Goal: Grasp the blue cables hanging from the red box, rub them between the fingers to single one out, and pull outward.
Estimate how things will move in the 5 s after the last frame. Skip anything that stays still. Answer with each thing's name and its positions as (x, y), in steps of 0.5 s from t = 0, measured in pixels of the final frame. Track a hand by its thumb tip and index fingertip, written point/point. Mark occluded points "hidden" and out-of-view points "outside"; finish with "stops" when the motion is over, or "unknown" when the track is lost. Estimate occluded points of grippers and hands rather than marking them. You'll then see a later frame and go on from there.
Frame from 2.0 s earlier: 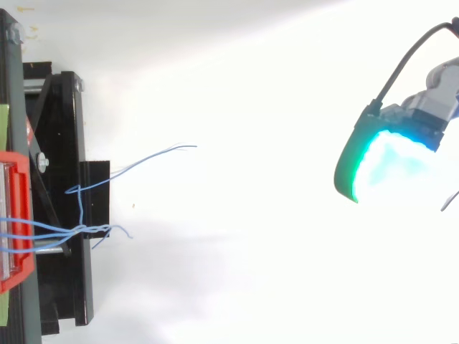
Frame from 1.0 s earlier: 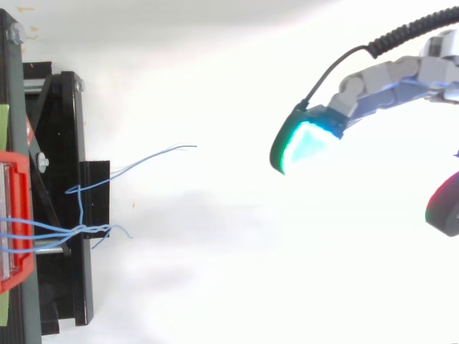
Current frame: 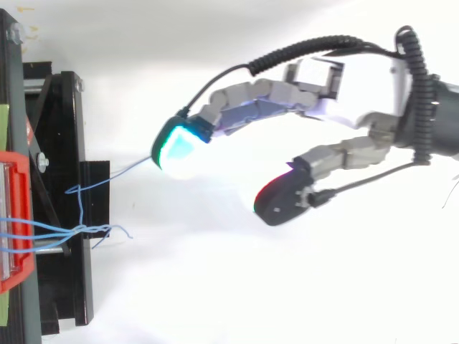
blue cables: (75, 219) (75, 219) (75, 220) (75, 221) (75, 219) (75, 220) (75, 220) (75, 224) (77, 232) (78, 240) (79, 247)
five-fingered robot hand: (252, 206)/(172, 176) (182, 214)/(121, 186) (145, 230)/(93, 206) (143, 238)/(90, 216) (139, 233)/(81, 209) (132, 246)/(68, 219) (126, 259)/(55, 228) (120, 267)/(53, 237) (117, 269)/(63, 243) (115, 281)/(62, 253) (114, 294)/(61, 265)

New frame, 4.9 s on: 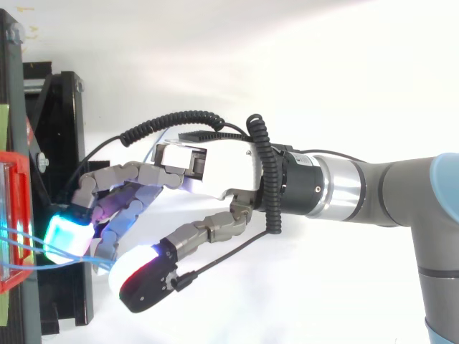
blue cables: (79, 246) (80, 253) (83, 260) (84, 256) (84, 251) (85, 250) (85, 251) (85, 253) (85, 254) (85, 254) (83, 245)
five-fingered robot hand: (114, 290)/(61, 262) (115, 308)/(62, 280) (123, 321)/(72, 299) (121, 311)/(74, 291) (119, 301)/(77, 283) (113, 297)/(82, 282) (108, 293)/(86, 286) (105, 288)/(89, 290) (107, 293)/(88, 292) (109, 300)/(86, 292) (92, 274)/(85, 277)

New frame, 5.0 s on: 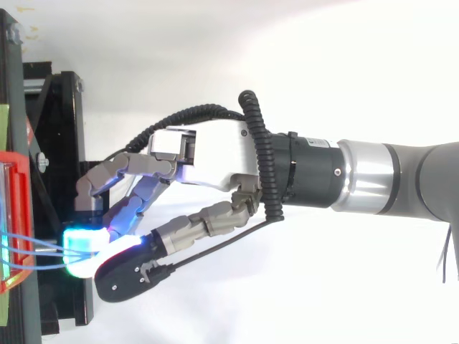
blue cables: (83, 245) (83, 247) (83, 246) (82, 239) (83, 243) (84, 248) (85, 258) stops
five-fingered robot hand: (92, 274)/(85, 277) (92, 278)/(85, 280) (91, 275)/(83, 277) (88, 262)/(80, 265) (92, 273)/(80, 271) (96, 284)/(82, 278) (104, 295)/(90, 292) (113, 301)/(90, 295) (110, 303)/(92, 295) (109, 303)/(98, 295) (108, 301)/(98, 296)

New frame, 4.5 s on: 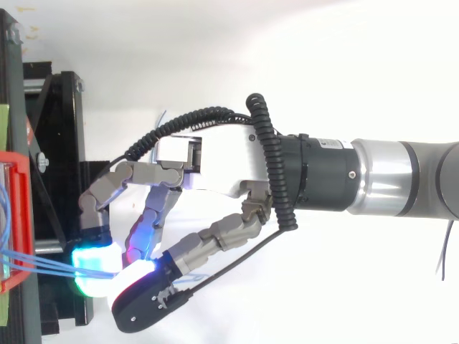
five-fingered robot hand: (109, 303)/(98, 295) (108, 301)/(98, 296) (107, 300)/(97, 296) (105, 297)/(96, 297) (105, 298)/(95, 296) (114, 312)/(100, 298) (107, 300)/(95, 299) (101, 295)/(94, 298) (109, 303)/(98, 297) (119, 310)/(107, 302) (127, 314)/(118, 313)

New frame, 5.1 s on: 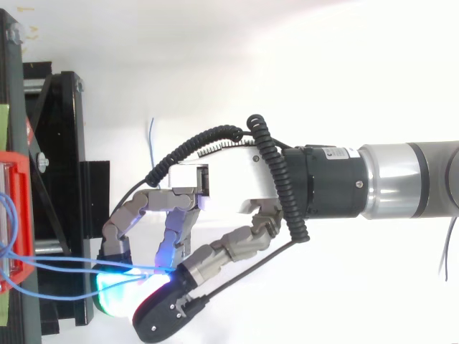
blue cables: (96, 262) (91, 254) (88, 246) (90, 237) (90, 231) (90, 227) (91, 224) stops
five-fingered robot hand: (129, 315)/(120, 315) (116, 295)/(107, 299) (107, 277)/(98, 282) (113, 263)/(104, 264) (113, 246)/(108, 251) (111, 234)/(109, 244) (122, 238)/(109, 239) (130, 237)/(110, 233) (111, 218)/(110, 229) (105, 207)/(110, 225) (112, 216)/(110, 224)

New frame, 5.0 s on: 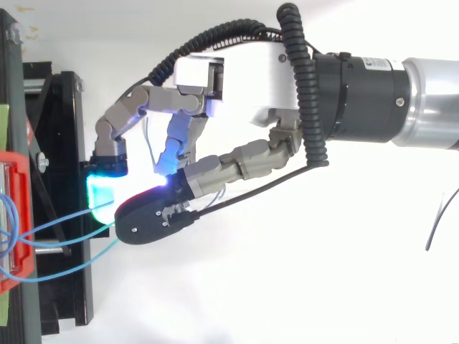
blue cables: (92, 222) (92, 221) (92, 220) (93, 219) (92, 204) (80, 212) (80, 214) stops
five-fingered robot hand: (112, 216)/(110, 224) (113, 217)/(111, 223) (115, 217)/(112, 221) (120, 214)/(117, 219) (153, 200)/(152, 207) (168, 194)/(167, 201) (180, 194)/(180, 202) (182, 198)/(179, 206) stops

